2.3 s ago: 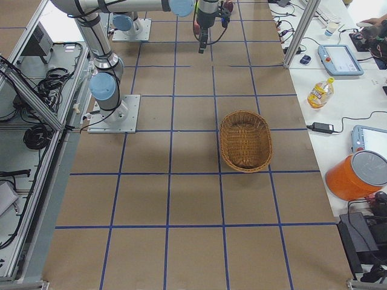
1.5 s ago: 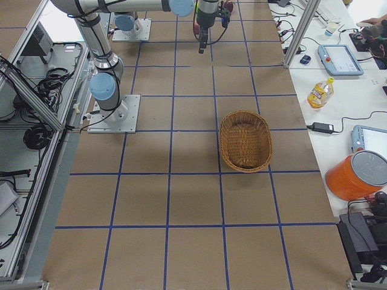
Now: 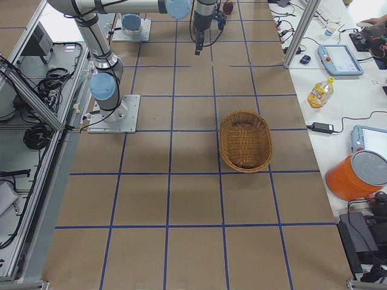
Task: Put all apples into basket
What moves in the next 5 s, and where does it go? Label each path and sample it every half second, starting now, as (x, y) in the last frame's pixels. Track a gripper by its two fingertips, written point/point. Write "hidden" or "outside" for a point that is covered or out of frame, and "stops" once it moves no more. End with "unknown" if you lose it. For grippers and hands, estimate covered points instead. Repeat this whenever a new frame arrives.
red-yellow apple: hidden hidden hidden (213, 48) (215, 57) (217, 62) stops
robot's left gripper: (199, 19)/(200, 26) (199, 24)/(199, 30) (208, 26)/(210, 31) (212, 44)/(217, 49) (213, 56)/(218, 61) (219, 35)/(225, 41) (215, 5)/(217, 12) outside outside/(202, 2) (203, 4)/(199, 10) (202, 7)/(199, 12)
robot's right gripper: (197, 42)/(197, 55) (197, 42)/(197, 55) (197, 43)/(197, 55) (197, 43)/(197, 56) (199, 46)/(199, 58) (207, 52)/(207, 64) (215, 53)/(216, 65) (218, 49)/(219, 60) (216, 50)/(217, 60) stops

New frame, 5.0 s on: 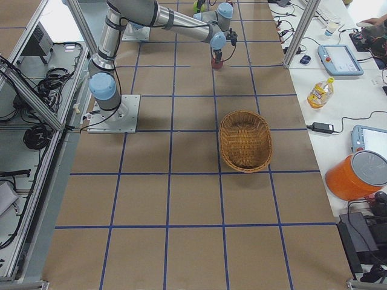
red-yellow apple: (217, 62) (219, 61) (221, 59) (224, 64) (230, 84) (237, 105) (240, 123) (244, 140) (247, 156) stops
green apple: (199, 7) hidden hidden hidden hidden hidden hidden hidden (215, 59) hidden hidden
robot's left gripper: (202, 7)/(199, 12) (203, 7)/(201, 13) (205, 15)/(206, 22) (206, 25)/(208, 32) (209, 46)/(213, 52) (213, 55)/(218, 61) (220, 47)/(225, 52) (223, 19)/(225, 25) (224, 0)/(223, 7) outside outside/(228, 5)
robot's right gripper: (215, 52)/(216, 63) (214, 56)/(216, 66) (215, 58)/(216, 66) (222, 54)/(222, 63) (231, 67)/(231, 77) (234, 95)/(235, 107) (240, 129)/(243, 142) (242, 146)/(245, 159) (243, 148)/(247, 162) (240, 130)/(244, 145) (232, 82)/(237, 96)

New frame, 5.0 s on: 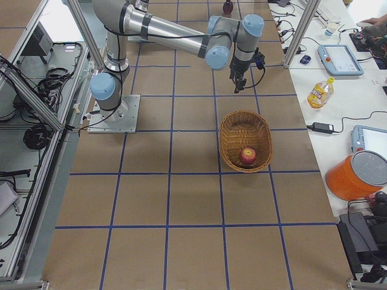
green apple: hidden (215, 59) (215, 59) (215, 59) (219, 61) (225, 63) (230, 66) (235, 93) (240, 120) (242, 134) (243, 137)
dark red apple: (228, 7) hidden hidden hidden hidden hidden hidden hidden (217, 59) stops
robot's left gripper: outside/(227, 5) (228, 4)/(225, 10) (227, 4)/(225, 9) (221, 4)/(221, 9) (215, 9)/(216, 14) (209, 22)/(212, 28) (213, 43)/(217, 49) (213, 55)/(218, 62) (217, 27)/(221, 35) (211, 1)/(213, 8) outside
robot's right gripper: (232, 79)/(236, 93) (225, 53)/(226, 65) (221, 47)/(219, 58) (217, 50)/(214, 59) (216, 54)/(213, 64) (218, 54)/(216, 63) (231, 62)/(227, 71) (238, 94)/(236, 105) (241, 123)/(242, 136) (244, 132)/(245, 144) (244, 133)/(245, 145)

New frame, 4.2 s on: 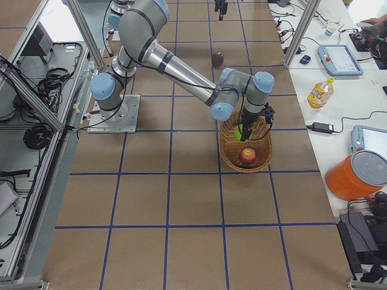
dark red apple: (217, 59) (217, 59) (217, 59) (217, 59) (217, 59) (217, 59) (217, 59) (218, 58) (219, 57) (221, 55) (227, 70)
robot's left gripper: (216, 11)/(220, 18) outside/(210, 4) outside stops
robot's right gripper: (242, 128)/(243, 141) (245, 133)/(245, 145) (243, 128)/(244, 142) (238, 92)/(238, 105) (229, 56)/(226, 67) (223, 49)/(219, 59) (220, 48)/(216, 57) (218, 50)/(214, 60) (219, 53)/(215, 62) (220, 52)/(217, 60) (231, 52)/(228, 61)

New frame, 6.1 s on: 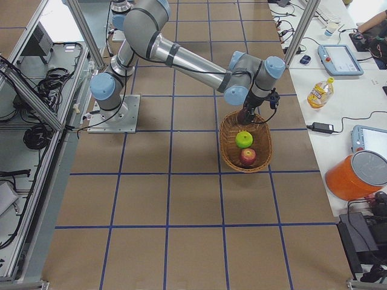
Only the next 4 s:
dark red apple: (244, 117) (242, 119) (239, 122) stops
robot's right gripper: (244, 110)/(244, 122) (242, 114)/(242, 126) (239, 115)/(239, 128) (237, 96)/(238, 110) (227, 55)/(227, 67) (209, 44)/(209, 55) (204, 47)/(204, 59) (208, 41)/(208, 53) (208, 39)/(208, 52)

